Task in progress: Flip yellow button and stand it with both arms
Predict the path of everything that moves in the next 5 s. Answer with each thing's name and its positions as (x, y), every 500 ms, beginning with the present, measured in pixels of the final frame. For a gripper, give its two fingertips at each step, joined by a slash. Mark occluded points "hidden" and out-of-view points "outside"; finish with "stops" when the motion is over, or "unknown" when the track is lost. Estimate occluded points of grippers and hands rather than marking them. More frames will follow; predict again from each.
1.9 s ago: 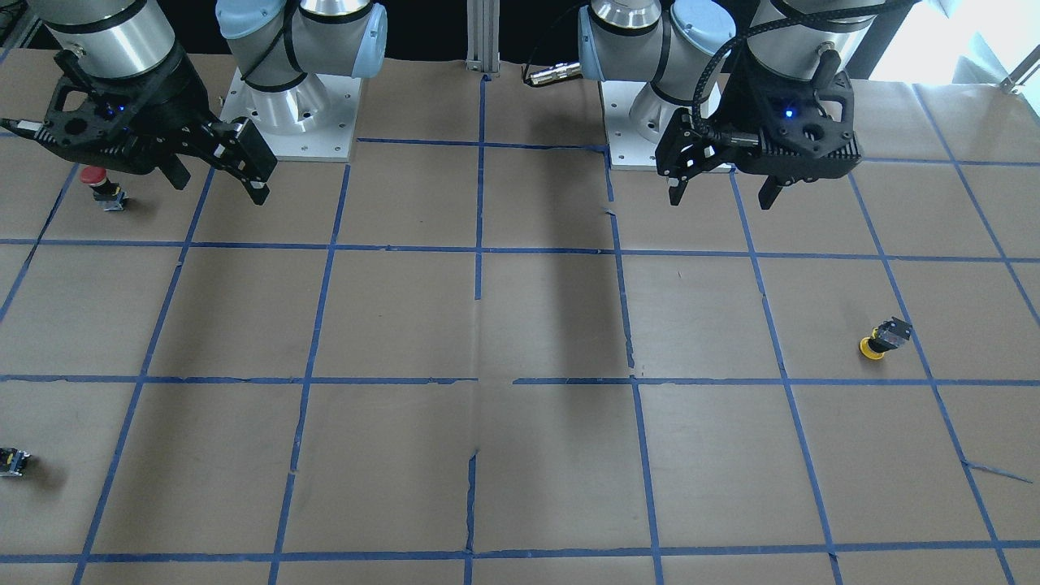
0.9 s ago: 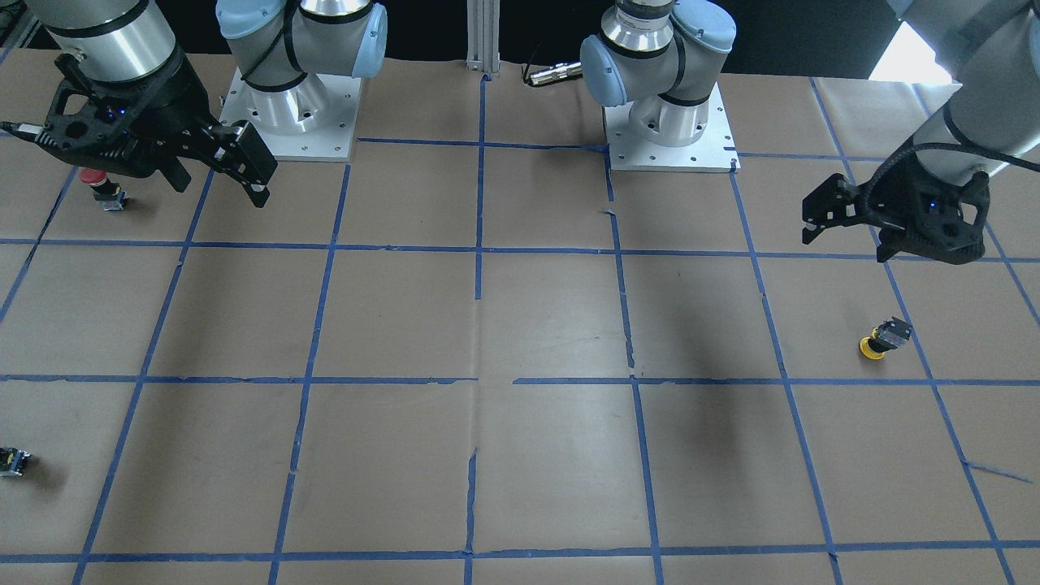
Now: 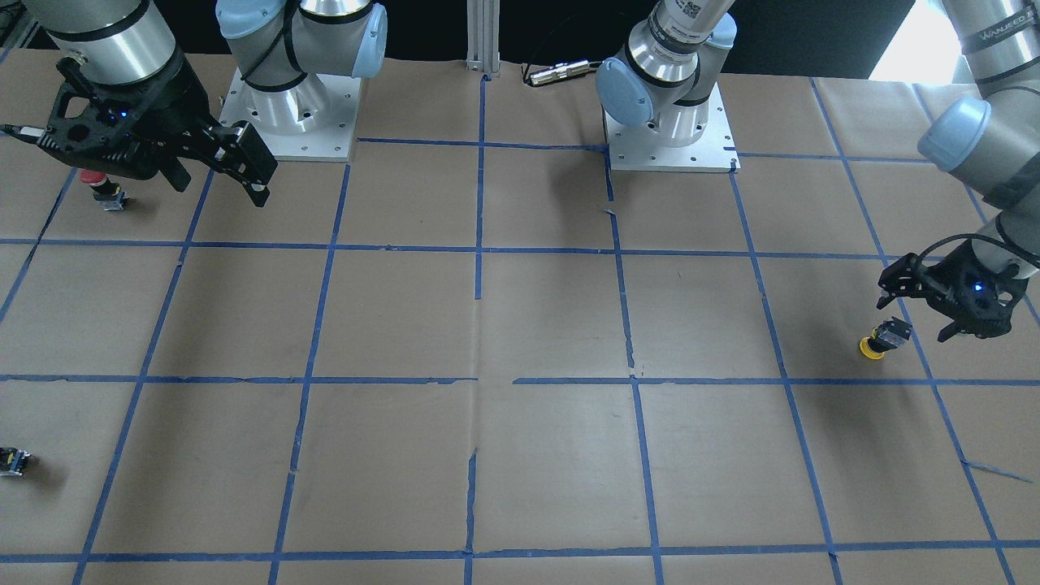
yellow push button: (886, 338) (886, 338) (886, 338) (888, 339) (872, 336) (771, 308) (671, 281) (572, 239) (487, 158) (479, 139) (471, 120)
robot's left gripper: (936, 336)/(880, 306) (921, 354)/(869, 322) (913, 355)/(866, 325) (905, 352)/(872, 331) (906, 350)/(883, 335) (843, 335)/(821, 318) (702, 301)/(684, 283) (582, 257)/(567, 238) (498, 172)/(489, 141) (477, 129)/(473, 92) (476, 135)/(473, 99)
robot's right gripper: (260, 201)/(187, 186) (262, 182)/(191, 166) (267, 167)/(196, 153) (280, 159)/(210, 148) (289, 158)/(221, 151) (278, 166)/(207, 157) (269, 177)/(195, 166) (297, 207)/(239, 192) (318, 242)/(306, 205) (339, 212)/(349, 166) (397, 180)/(398, 132)

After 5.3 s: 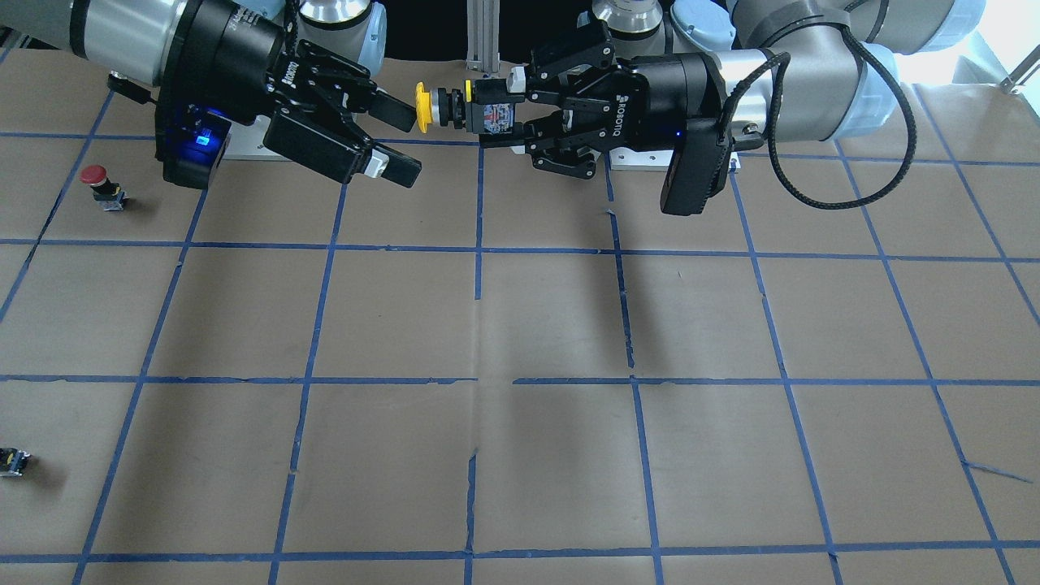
yellow push button: (466, 109) (466, 108) (465, 108) (463, 109) (460, 110) (405, 141) (332, 191) (265, 240) (179, 262) (92, 282) (63, 301)
robot's left gripper: (476, 133)/(473, 96) (477, 132)/(473, 95) (476, 131)/(473, 94) (476, 132)/(473, 94) (478, 135)/(474, 95) (492, 153)/(482, 79) (532, 206)/(501, 157) (614, 248)/(565, 220) (730, 231)/(666, 220) (772, 196)/(703, 192) (750, 209)/(681, 201)
robot's right gripper: (416, 174)/(415, 123) (431, 155)/(428, 104) (437, 129)/(434, 88) (445, 131)/(443, 106) (441, 132)/(440, 110) (398, 160)/(400, 136) (289, 220)/(292, 200) (248, 254)/(229, 244) (185, 284)/(156, 288) (98, 283)/(69, 299) (60, 301)/(34, 321)

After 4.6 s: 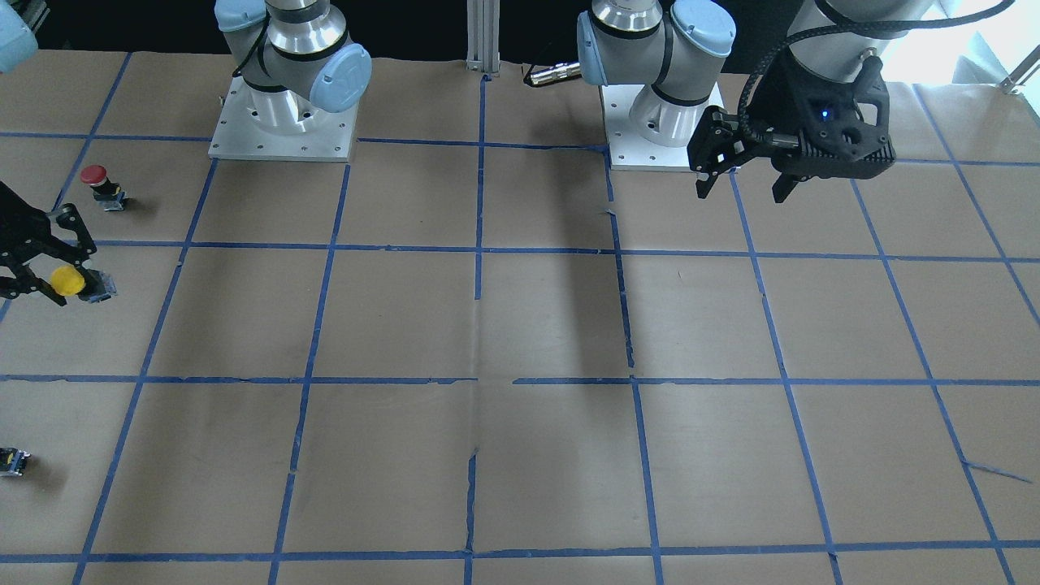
yellow push button: (83, 284) (61, 303) (43, 319) (40, 329) stops
robot's left gripper: (770, 197)/(701, 193) (749, 209)/(680, 201) (752, 209)/(678, 201) stops
robot's right gripper: (93, 282)/(63, 299) (58, 304)/(32, 324) (50, 306)/(27, 327) (47, 303)/(21, 326) (61, 294)/(16, 336) (48, 259)/outside (40, 226)/outside (90, 217)/(24, 205) (128, 166)/(66, 142) (234, 157)/(164, 138) (278, 161)/(207, 144)

